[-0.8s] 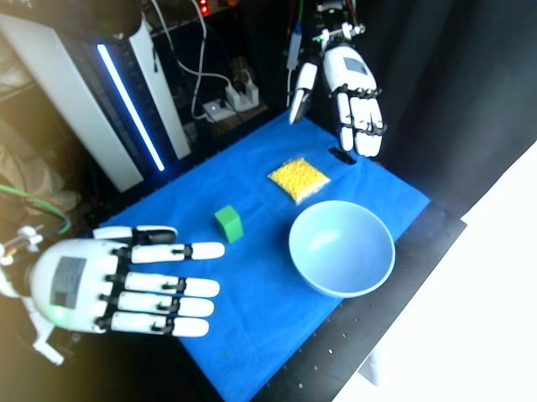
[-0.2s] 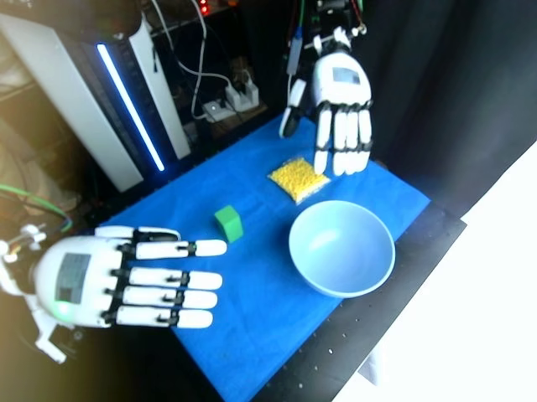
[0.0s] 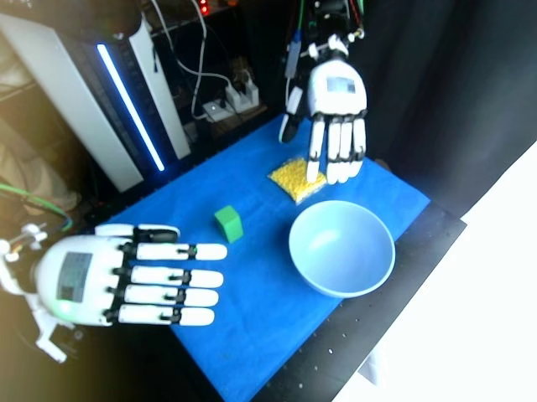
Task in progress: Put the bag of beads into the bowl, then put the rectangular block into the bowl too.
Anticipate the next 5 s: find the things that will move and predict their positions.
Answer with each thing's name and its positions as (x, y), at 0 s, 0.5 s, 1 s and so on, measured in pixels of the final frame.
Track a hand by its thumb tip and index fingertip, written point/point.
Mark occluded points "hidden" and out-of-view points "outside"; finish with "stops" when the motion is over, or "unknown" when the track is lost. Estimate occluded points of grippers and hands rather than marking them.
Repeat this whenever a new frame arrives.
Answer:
bag of yellow beads: (299, 179) (299, 179) (299, 178) (318, 147) (332, 183) (337, 235) (338, 255) stops
left robot hand: (177, 234)/(225, 251) (177, 238)/(226, 249) (178, 239)/(226, 249) (179, 239)/(227, 248) (182, 247)/(231, 254) (186, 240)/(235, 243) (194, 229)/(241, 227) (204, 219)/(250, 210) (211, 215)/(260, 204) (215, 219)/(267, 211) (216, 220)/(261, 213)
right robot hand: (283, 141)/(311, 180) (284, 154)/(308, 198) (291, 160)/(307, 196) (312, 134)/(331, 153) (331, 165)/(358, 191) (322, 192)/(381, 239) (315, 186)/(381, 235) (313, 161)/(367, 198) (310, 146)/(357, 177) stops

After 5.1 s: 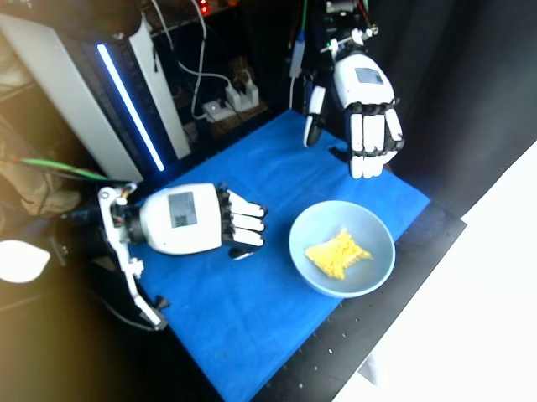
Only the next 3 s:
left robot hand: (216, 220)/(260, 214) (216, 219)/(249, 215) (216, 222)/(245, 219) (229, 199)/(263, 192) (241, 176)/(280, 165) (310, 202)/(344, 191) (347, 193)/(404, 164)

